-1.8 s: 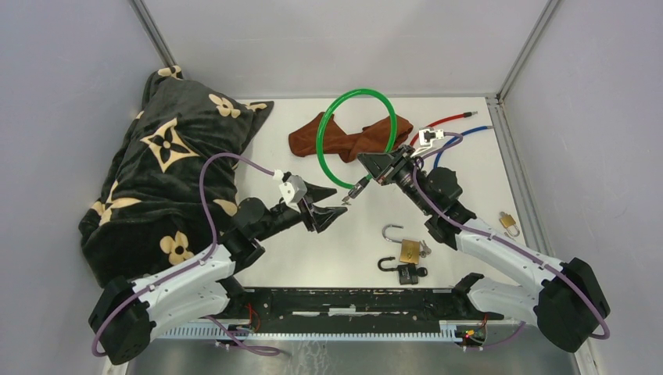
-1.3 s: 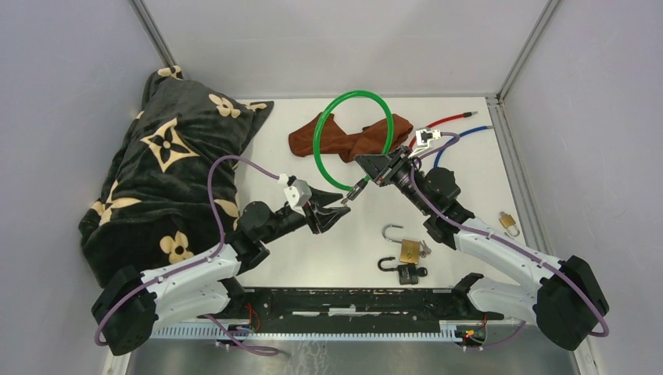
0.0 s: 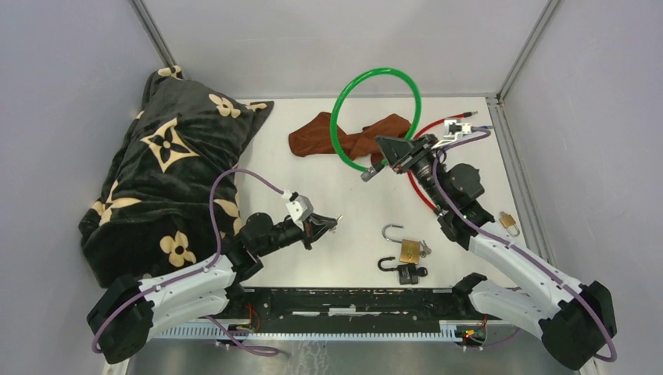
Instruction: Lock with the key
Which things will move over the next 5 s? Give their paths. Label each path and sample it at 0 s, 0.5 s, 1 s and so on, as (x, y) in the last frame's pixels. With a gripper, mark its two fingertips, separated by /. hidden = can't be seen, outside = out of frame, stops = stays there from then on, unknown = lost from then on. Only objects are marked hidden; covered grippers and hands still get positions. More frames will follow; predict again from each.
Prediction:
green cable lock: (376, 121) (366, 130) (342, 163) (319, 196) (300, 223) stops
small silver keys: (337, 223) (318, 220) (314, 222) (311, 225) stops
red cable lock: (429, 162) (429, 162) (429, 162) (429, 162) (429, 162) (429, 162) (429, 162) (426, 163) (410, 149) (383, 139) (363, 137)
robot's left gripper: (336, 220)/(336, 220) (319, 218)/(319, 218) (301, 217)/(313, 220) (252, 196)/(269, 191) (238, 196)/(255, 188) (239, 198)/(257, 190) (241, 199)/(259, 190) (242, 200)/(259, 191) (265, 193)/(280, 191) (330, 168)/(346, 181) (344, 157)/(356, 168)
robot's right gripper: (378, 136)/(379, 136) (374, 144)/(377, 144) (345, 176)/(348, 175) (331, 205)/(333, 204) (318, 226)/(324, 222) (350, 204)/(373, 188) (408, 191)/(427, 185) (410, 187)/(410, 187) (399, 159)/(399, 159) (367, 143)/(367, 143) (347, 148)/(347, 148)

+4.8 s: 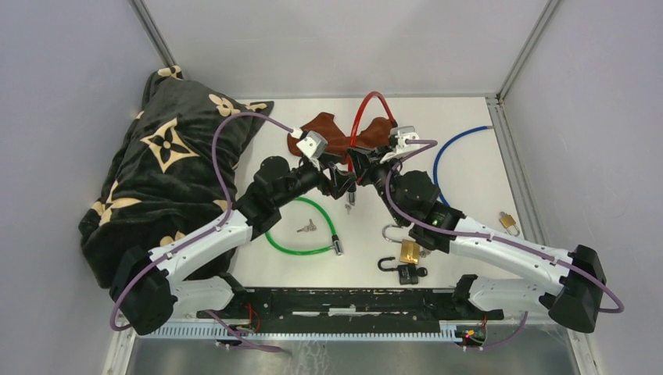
red cable lock: (369, 136) (353, 139) (340, 144) (343, 155) (343, 156) (344, 156) (343, 154) (340, 153) (329, 152) (325, 146) (327, 142)
robot's left gripper: (342, 157)/(359, 173) (346, 164)/(348, 166) (327, 176)/(328, 178) (323, 183)/(324, 185) (324, 185)/(325, 188) (323, 186)/(324, 189) (315, 191)/(318, 194) (312, 187)/(322, 198) (307, 192)/(312, 196) (299, 182)/(314, 195) (302, 189)/(311, 197)
robot's right gripper: (352, 146)/(352, 146) (338, 149)/(338, 149) (386, 136)/(418, 116) (371, 165)/(390, 141) (374, 155)/(384, 144) (376, 153)/(378, 152) (387, 136)/(390, 134) (381, 135)/(384, 133) (367, 129)/(370, 127) (375, 123)/(378, 121) (377, 120)/(381, 118)

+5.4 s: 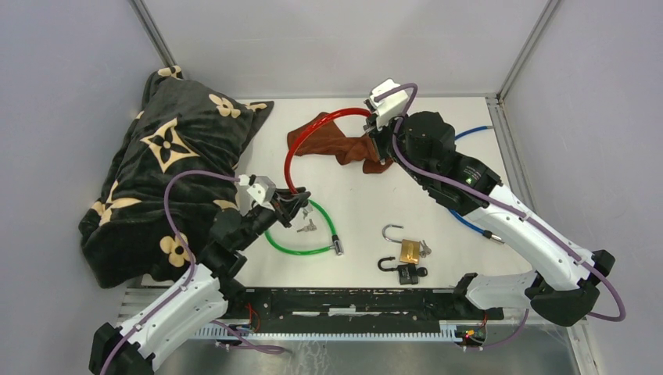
red cable lock: (323, 143) (288, 193) (294, 215) (306, 223) (301, 212) (306, 158) (309, 161) (322, 175) (328, 186) (329, 191) (327, 194)
robot's left gripper: (307, 189)/(308, 190) (259, 206)/(261, 208) (273, 232)/(274, 233) (294, 225)/(295, 226) (299, 230)/(299, 231) (292, 194)/(293, 195) (285, 198)/(289, 199) (284, 197)/(299, 217) (311, 223)/(311, 240) (318, 236)/(314, 258) (322, 252)/(314, 274)
robot's right gripper: (366, 124)/(370, 122) (299, 145)/(300, 141) (286, 169)/(287, 165) (288, 168)/(290, 164) (284, 167)/(286, 163) (352, 126)/(355, 123) (353, 138)/(356, 136) (364, 138)/(367, 135) (350, 140)/(352, 136) (342, 135)/(344, 131) (340, 133)/(342, 129)

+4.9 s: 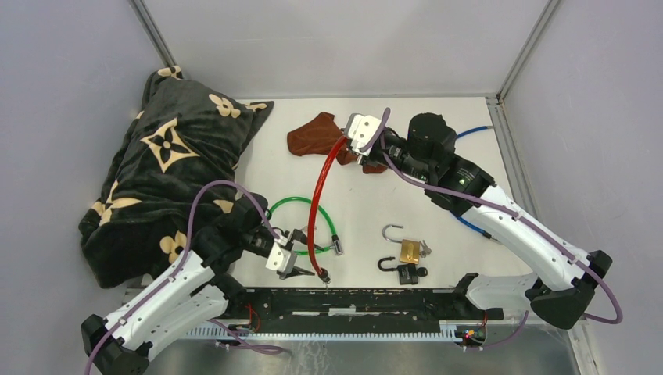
red cable lock: (327, 196) (327, 182) (329, 168) (281, 167) (254, 164) (227, 162) (225, 161) (225, 161) (224, 161) (224, 162) (229, 164)
robot's left gripper: (323, 251)/(315, 273) (323, 253)/(322, 257) (323, 208)/(324, 210) (272, 173)/(272, 173) (248, 172)/(247, 171) stops
robot's right gripper: (340, 134)/(341, 130) (342, 132)/(343, 127) (350, 130)/(353, 126) (305, 158)/(307, 155) (263, 154)/(265, 150) (244, 147)/(246, 143) (239, 145)/(241, 141) (240, 143)/(242, 139) (241, 143)/(243, 140) (241, 146)/(243, 143) (250, 155)/(252, 151)

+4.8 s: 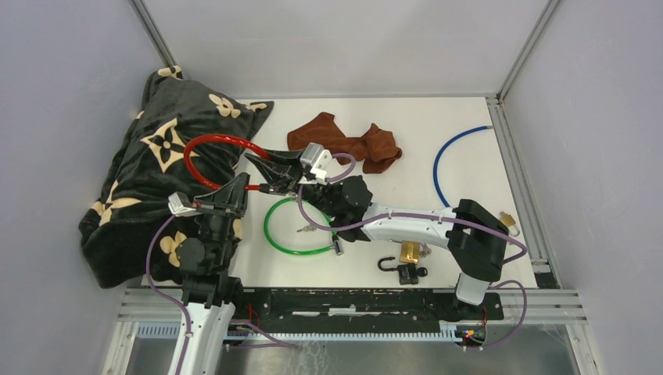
red cable lock: (228, 165) (230, 164) (231, 162) (227, 158) (216, 153) (206, 158) (208, 178) (228, 196) (258, 200) (262, 205) (262, 208)
robot's left gripper: (244, 172)/(243, 171) (244, 172)/(243, 172) (244, 172)/(243, 171) (243, 172)/(241, 172) (232, 170)/(232, 171) (232, 176)/(233, 178) (246, 195)/(248, 198) (266, 210)/(269, 213) (275, 215)/(277, 218) (279, 224)/(280, 227) (279, 227)/(281, 230)
robot's right gripper: (246, 152)/(249, 149) (253, 157)/(256, 153) (255, 155)/(258, 151) (248, 164)/(253, 155) (252, 171)/(259, 155) (254, 177)/(259, 160) (254, 189)/(257, 168) (265, 201)/(269, 173) (284, 207)/(290, 170) (294, 210)/(295, 172) (297, 209)/(296, 172)

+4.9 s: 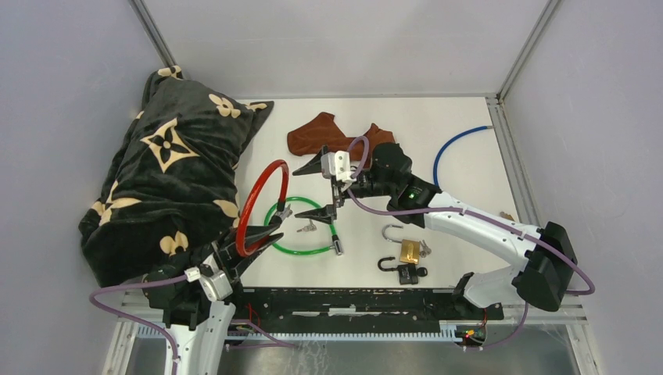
red cable lock: (263, 208) (253, 203) (251, 203) (250, 202) (250, 201) (269, 218) (278, 229) (281, 237) (284, 241) (286, 238) (284, 233)
robot's left gripper: (280, 227)/(281, 230) (277, 223)/(278, 226) (276, 221)/(277, 225) (276, 221)/(277, 225) (276, 221)/(277, 225) (282, 232)/(283, 235) (285, 245)/(286, 249) (285, 249)/(285, 252) (285, 249)/(285, 252) (285, 244)/(285, 248) (283, 239)/(284, 242)
robot's right gripper: (296, 212)/(294, 173) (308, 220)/(318, 189) (291, 211)/(302, 183) (285, 207)/(291, 187) (284, 203)/(286, 196) (292, 217)/(292, 211) (303, 241)/(302, 234) (303, 246)/(301, 240) (299, 246)/(293, 227) (317, 242)/(317, 210) (314, 237)/(323, 219)

